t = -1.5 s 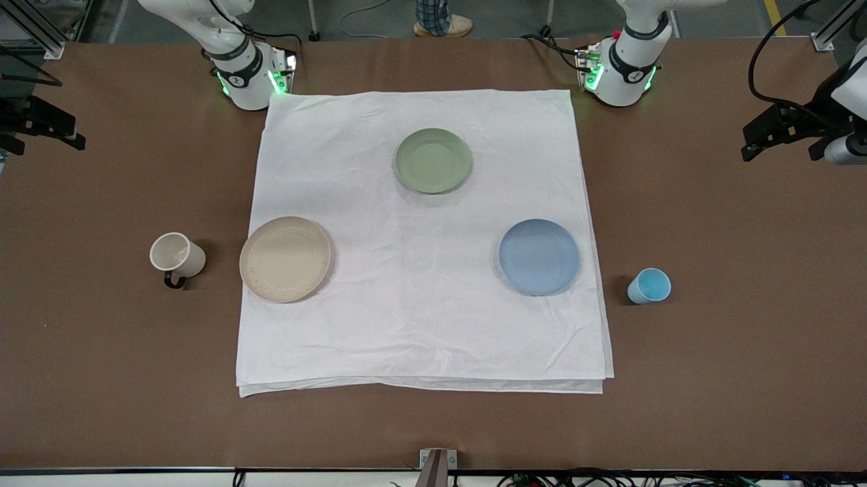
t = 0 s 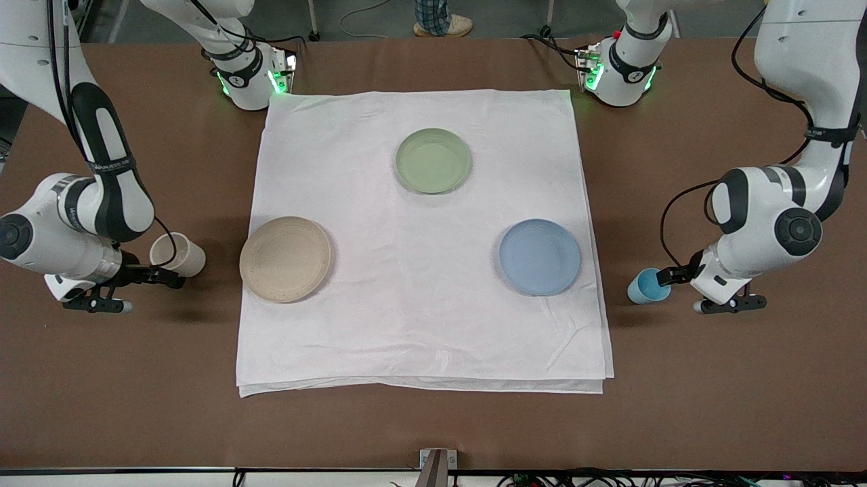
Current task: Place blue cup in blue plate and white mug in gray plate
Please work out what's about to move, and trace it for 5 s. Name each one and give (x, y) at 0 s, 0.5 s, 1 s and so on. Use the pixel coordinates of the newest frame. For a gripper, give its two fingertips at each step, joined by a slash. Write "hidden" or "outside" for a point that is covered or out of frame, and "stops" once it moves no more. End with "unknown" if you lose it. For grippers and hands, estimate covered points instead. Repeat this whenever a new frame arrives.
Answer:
white mug with black handle: (177, 257) (180, 255) (235, 241) (280, 239) stops
blue cup: (649, 285) (650, 288) (609, 271) (562, 257) (550, 258) stops
robot's left gripper: (662, 283)/(695, 279) (660, 290)/(666, 289) (630, 272)/(631, 272) (565, 254)/(567, 253) (553, 262)/(573, 257) (602, 265)/(645, 253) (707, 248)/(765, 241) (775, 190)/(840, 187) (770, 165)/(832, 163) stops
robot's right gripper: (140, 280)/(175, 283) (166, 276)/(177, 276) (217, 263)/(224, 265) (271, 257)/(278, 259) (256, 259)/(280, 267) (156, 248)/(199, 252) (71, 233)/(117, 237) (65, 221)/(112, 224) (47, 160)/(98, 162) (43, 142)/(95, 143) (39, 142)/(92, 143)

